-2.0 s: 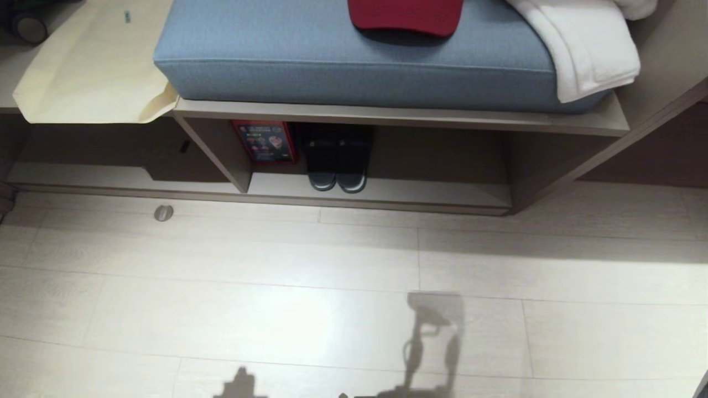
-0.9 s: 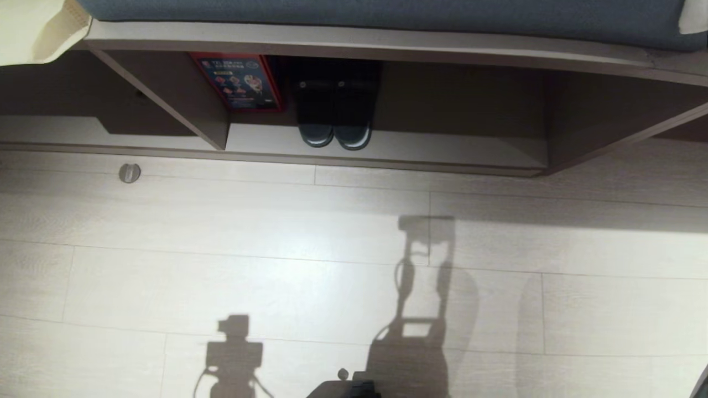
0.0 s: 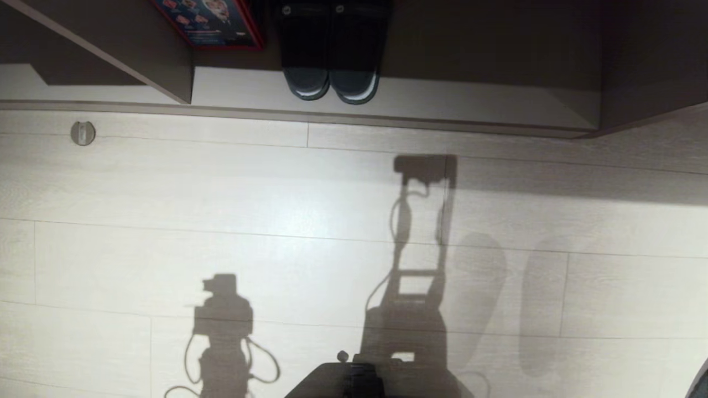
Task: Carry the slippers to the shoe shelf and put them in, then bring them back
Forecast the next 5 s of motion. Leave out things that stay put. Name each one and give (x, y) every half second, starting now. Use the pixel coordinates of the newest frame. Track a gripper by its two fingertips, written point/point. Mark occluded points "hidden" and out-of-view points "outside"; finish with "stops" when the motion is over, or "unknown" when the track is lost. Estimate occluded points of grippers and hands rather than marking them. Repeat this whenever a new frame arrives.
dark slipper: hidden hidden hidden hidden hidden (580, 86) (566, 49) (553, 24) (542, 15) (534, 15) (514, 25)
dark slipper: hidden hidden hidden hidden hidden (626, 91) (612, 52) (600, 26) (590, 18) (584, 17) (584, 14)
robot's right gripper: outside outside outside outside (628, 150)/(631, 149) (592, 93)/(594, 92) (599, 22)/(601, 22) outside outside outside outside

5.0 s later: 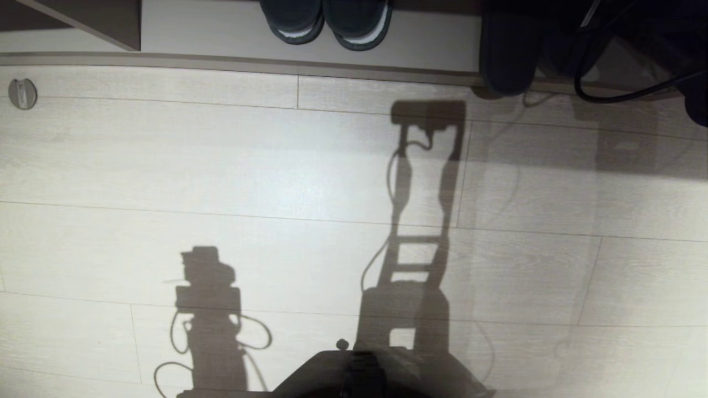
dark slipper: (584, 14) (590, 15) (592, 16) (594, 17) (592, 19) (589, 28) (587, 34) stops
robot's right gripper: outside outside (557, 8)/outside (591, 20)/(625, 15) (585, 20)/(587, 19) (569, 46)/(570, 45) (574, 43)/(576, 42) (618, 16)/(620, 16) outside outside outside

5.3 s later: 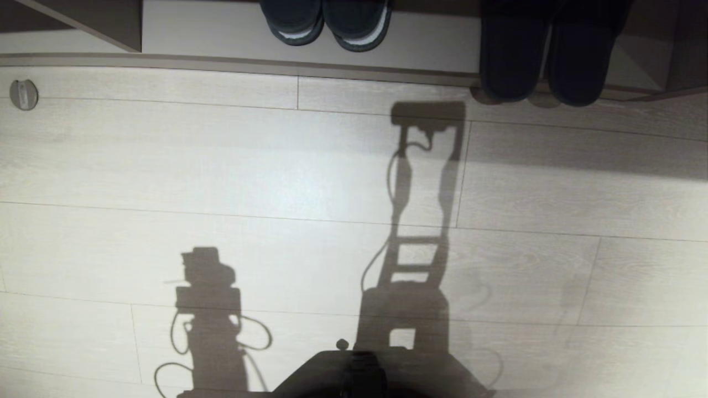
dark slipper: (586, 33) (586, 33) (586, 33) (586, 33) (586, 33) (585, 22) (584, 13) stops
robot's right gripper: outside outside outside outside (596, 143)/(607, 141) (541, 80)/(586, 74) (529, 99)/(583, 89) (549, 54)/(614, 44) outside outside outside

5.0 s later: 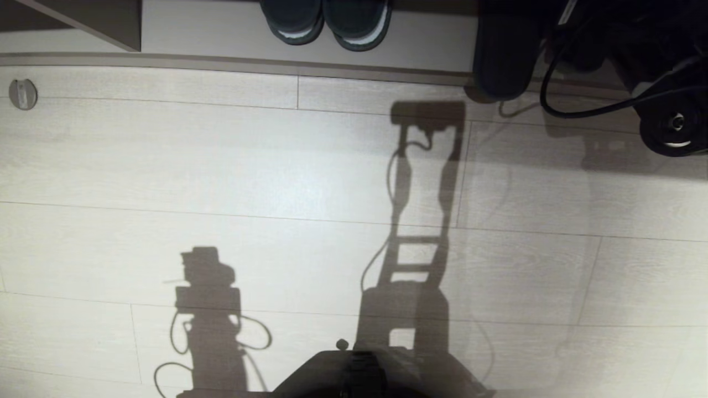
dark slipper: (509, 30) (519, 29) (529, 28) (545, 38) (595, 64) (658, 107) hidden hidden (706, 343) (663, 371) (656, 377)
dark slipper: (582, 11) (579, 11) (575, 11) (596, 20) (644, 42) hidden hidden hidden hidden (685, 341) (686, 342)
robot's right gripper: outside outside outside outside (612, 29)/(615, 28) (686, 70)/(689, 69) outside outside outside outside outside

